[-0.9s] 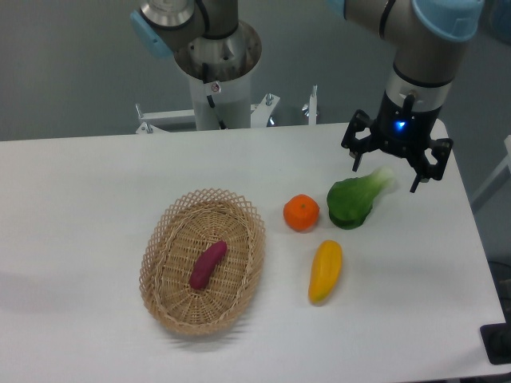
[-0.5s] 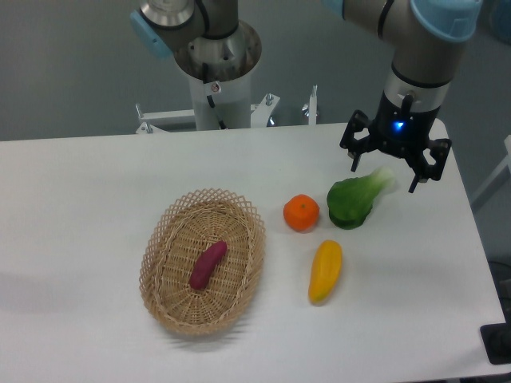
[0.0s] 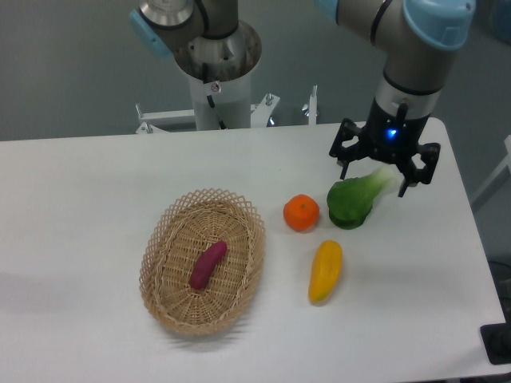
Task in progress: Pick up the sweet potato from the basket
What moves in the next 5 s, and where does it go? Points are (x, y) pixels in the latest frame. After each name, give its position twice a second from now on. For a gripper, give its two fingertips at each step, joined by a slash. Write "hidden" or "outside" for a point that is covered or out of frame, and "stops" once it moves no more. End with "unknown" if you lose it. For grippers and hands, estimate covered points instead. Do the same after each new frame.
purple sweet potato: (208, 265) (208, 265) (208, 265) (208, 265) (208, 265) (208, 265) (208, 265) (208, 266) (216, 269) (287, 265) (362, 250)
gripper: (400, 191)/(347, 176) (351, 214)/(299, 201) (285, 252)/(237, 243) (229, 269)/(187, 256) (227, 270)/(187, 257) (226, 274)/(187, 261) (223, 274)/(187, 262) (213, 273)/(199, 268) (217, 275)/(204, 270) (281, 279)/(265, 275) (372, 257)/(354, 252)

